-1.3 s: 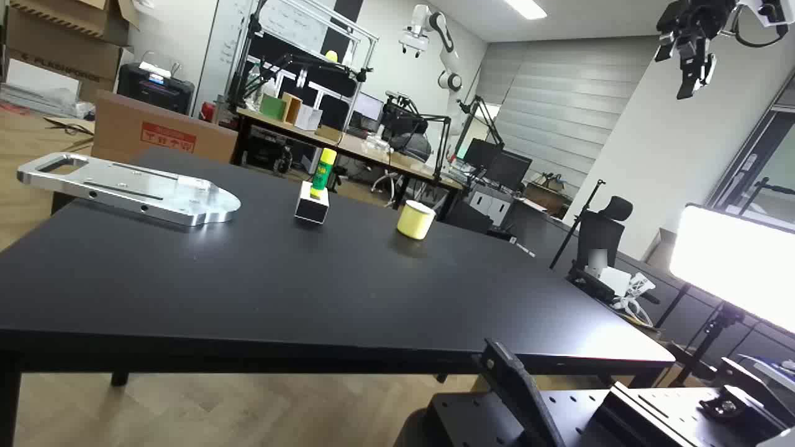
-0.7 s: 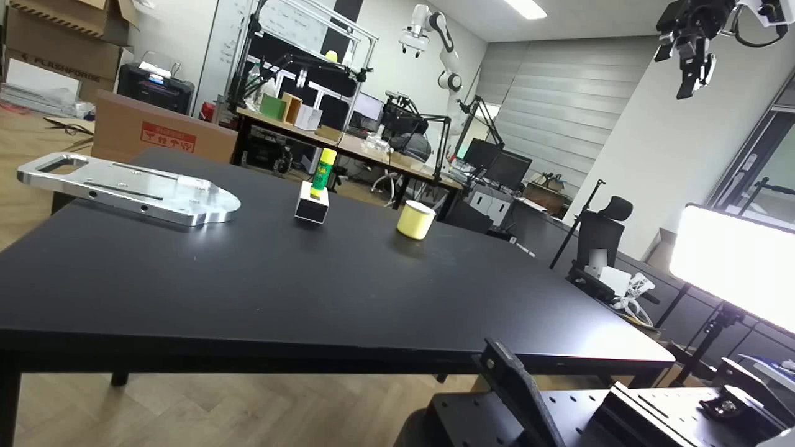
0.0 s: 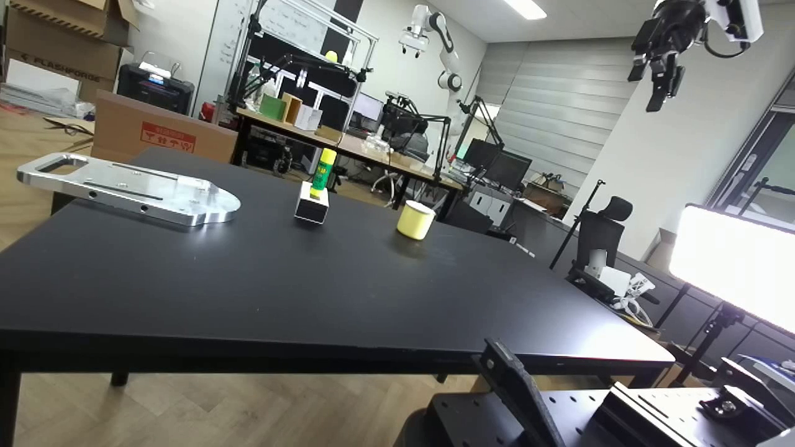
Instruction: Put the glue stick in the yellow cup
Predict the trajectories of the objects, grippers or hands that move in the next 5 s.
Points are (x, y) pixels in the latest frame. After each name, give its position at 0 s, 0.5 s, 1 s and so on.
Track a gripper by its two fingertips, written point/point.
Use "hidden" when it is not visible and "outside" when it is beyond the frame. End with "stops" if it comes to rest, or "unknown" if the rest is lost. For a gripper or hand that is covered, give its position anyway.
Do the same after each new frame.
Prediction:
gripper: (650, 110)/(634, 82) (556, 164)/(542, 146) (455, 187)/(441, 180) (430, 174)/(413, 168) (430, 174)/(413, 168) (421, 162)/(406, 160) (379, 161)/(365, 163) (349, 157)/(339, 166) (339, 154)/(331, 166) (327, 158)/(321, 168) (324, 163)/(321, 167)

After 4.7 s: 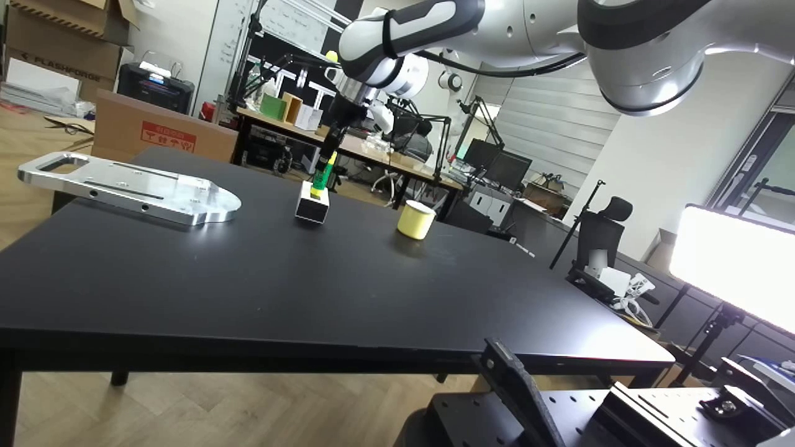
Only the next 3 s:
green and yellow glue stick: (322, 174) (331, 167) (371, 142) (411, 166) (423, 183) (418, 194) (415, 206)
gripper: (325, 161)/(320, 169) (329, 159)/(326, 162) (371, 134)/(367, 137) (419, 155)/(415, 157) (424, 179)/(419, 179) (419, 187)/(414, 188) (418, 200)/(413, 200)

